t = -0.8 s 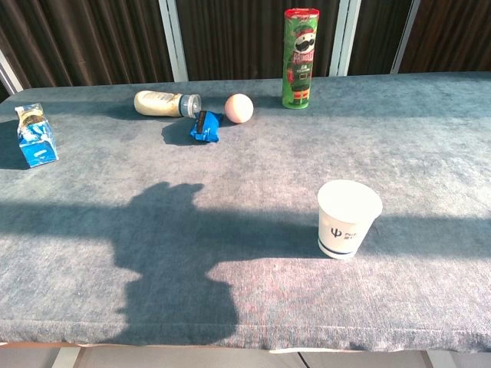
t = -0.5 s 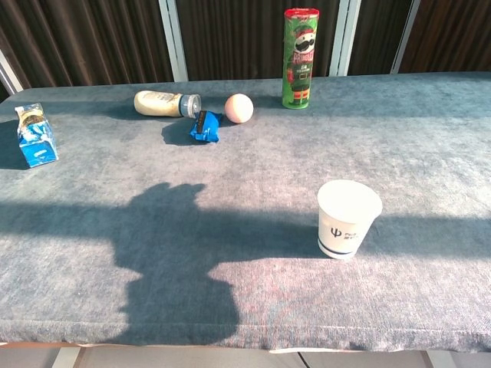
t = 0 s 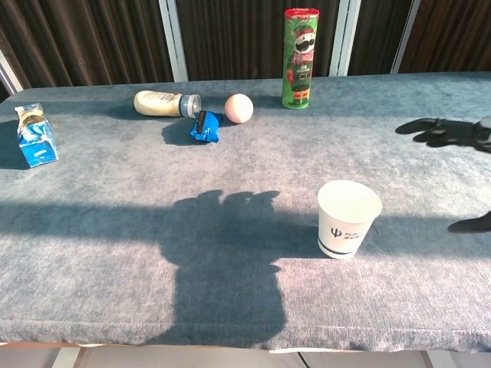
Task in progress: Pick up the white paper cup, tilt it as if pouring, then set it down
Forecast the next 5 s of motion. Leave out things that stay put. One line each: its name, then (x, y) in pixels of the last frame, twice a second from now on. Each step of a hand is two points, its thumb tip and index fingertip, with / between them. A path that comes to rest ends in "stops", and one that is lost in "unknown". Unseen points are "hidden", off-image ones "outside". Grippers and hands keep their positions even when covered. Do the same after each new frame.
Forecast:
white paper cup: (347, 218) (344, 217) (345, 212) (364, 187) (379, 177) (385, 187) (386, 194) (386, 194) (385, 196) (380, 196) (378, 188)
silver and black robot hand: (450, 228)/(397, 130) (392, 240)/(359, 158) (345, 246)/(329, 182) (350, 221)/(334, 179) (386, 203)/(354, 162) (402, 207)/(355, 165) (401, 214)/(348, 150) (411, 210)/(369, 161) (411, 208)/(376, 172) (403, 207)/(367, 176) (399, 201)/(364, 171)

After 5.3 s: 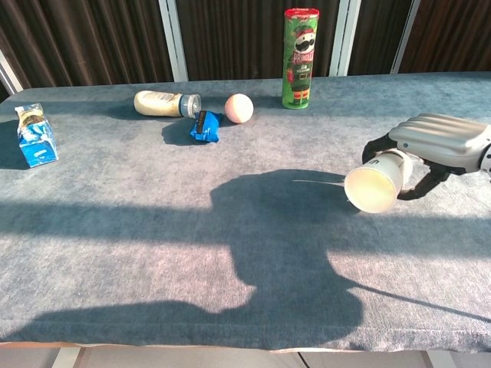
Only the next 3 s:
white paper cup: (377, 181) (383, 160) (355, 163) (364, 171) (367, 180) stops
silver and black robot hand: (397, 196)/(364, 163) (405, 163)/(361, 140) (361, 153)/(324, 156) (370, 159)/(333, 163) (386, 163)/(323, 142) (414, 165)/(331, 97) outside

